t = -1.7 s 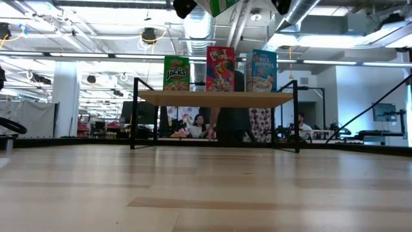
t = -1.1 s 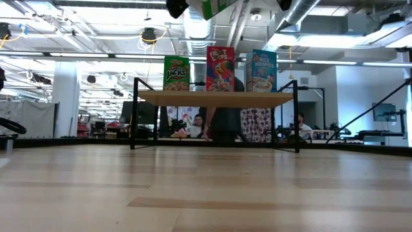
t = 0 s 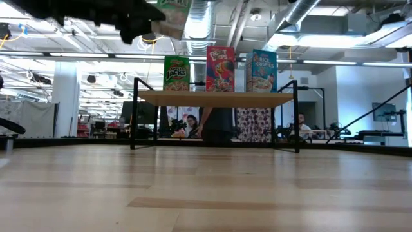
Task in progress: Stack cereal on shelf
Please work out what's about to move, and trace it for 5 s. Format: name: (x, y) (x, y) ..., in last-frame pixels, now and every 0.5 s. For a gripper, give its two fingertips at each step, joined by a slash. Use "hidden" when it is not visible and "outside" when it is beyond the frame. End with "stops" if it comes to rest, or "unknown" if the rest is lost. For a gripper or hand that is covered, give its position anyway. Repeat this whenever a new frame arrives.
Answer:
green Apple Jacks cereal box: (173, 13) (175, 27) (177, 40) (179, 54) (178, 54) (173, 61) (171, 65) (170, 66) (164, 64) stops
robot's left gripper: (165, 25)/(166, 16) (163, 49)/(165, 42) (171, 66)/(174, 61) (168, 73)/(173, 70) (169, 71)/(173, 66) (166, 74)/(173, 72) (159, 78)/(167, 77) (161, 80)/(170, 79) (159, 80)/(171, 79) (165, 69)/(177, 68) (165, 69)/(177, 68)

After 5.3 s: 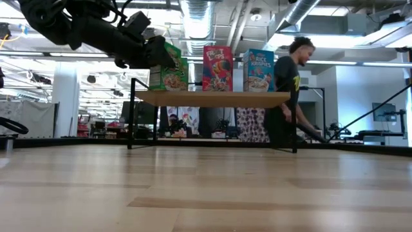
green Apple Jacks cereal box: (165, 66) (165, 66) (165, 66) (165, 66) (165, 66) (166, 66) (169, 67) (172, 69) (174, 69) stops
robot's left gripper: (162, 65)/(175, 65) (161, 65)/(174, 65) (157, 63)/(170, 64) (153, 59)/(167, 61) (144, 55)/(159, 59) (142, 58)/(158, 63) (139, 57)/(155, 63) (140, 59)/(155, 66) (143, 63)/(158, 68) (145, 63)/(160, 68) (138, 49)/(153, 55)

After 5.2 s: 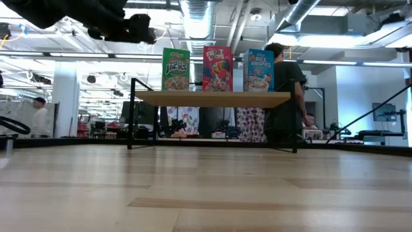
robot's left gripper: (138, 38)/(153, 41) (151, 32)/(164, 30) (159, 36)/(169, 32) (162, 50)/(171, 45) (164, 56)/(173, 51) (171, 60)/(182, 58) (166, 65)/(177, 66) (169, 60)/(179, 60) (165, 49)/(176, 47) (172, 45)/(180, 40) (173, 39)/(181, 33)
robot's right gripper: outside outside outside outside outside outside outside outside outside outside (232, 2)/(236, 15)

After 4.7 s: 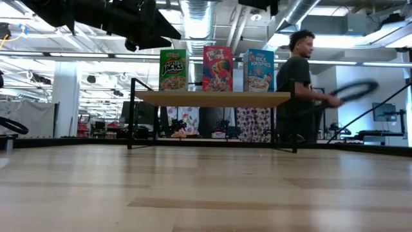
robot's right gripper: outside/(238, 5) (240, 18)/(245, 27) (256, 48)/(261, 52) (258, 51)/(264, 55) (262, 58)/(270, 60) (261, 55)/(269, 59) (264, 51)/(273, 56) (254, 22)/(262, 26) (255, 46)/(263, 47) (262, 54)/(268, 54) (270, 58)/(274, 57)

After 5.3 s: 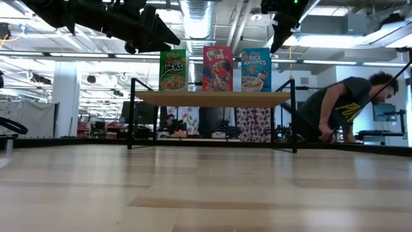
robot's left gripper: (171, 47)/(180, 43) (171, 48)/(179, 44) (171, 49)/(179, 46) (171, 50)/(179, 46) (171, 50)/(179, 47) (171, 50)/(179, 47) (171, 50)/(179, 47) (171, 51)/(179, 47) (171, 50)/(179, 47) (172, 45)/(179, 43) (164, 32)/(172, 31)
robot's right gripper: (269, 58)/(272, 56) (284, 64)/(286, 63) (281, 77)/(283, 75) (275, 74)/(282, 71) (271, 73)/(278, 71) (269, 72)/(276, 71) (275, 68)/(283, 67) (296, 62)/(303, 62) (300, 47)/(311, 53) (261, 53)/(274, 62) (245, 61)/(260, 70)

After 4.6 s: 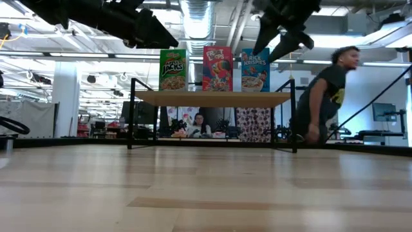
robot's left gripper: (171, 45)/(178, 44) (162, 30)/(170, 28) (160, 34)/(168, 33) (161, 35)/(168, 34) (160, 36)/(168, 36) (160, 36)/(168, 36) (160, 37)/(167, 37) stops
robot's right gripper: (253, 57)/(267, 65) (244, 61)/(260, 69) (242, 64)/(260, 65) (236, 67)/(254, 67) (230, 67)/(248, 67) (230, 47)/(248, 47) (232, 25)/(246, 27) (232, 34)/(245, 36) (234, 45)/(247, 46) (237, 53)/(249, 53) (241, 57)/(253, 56)

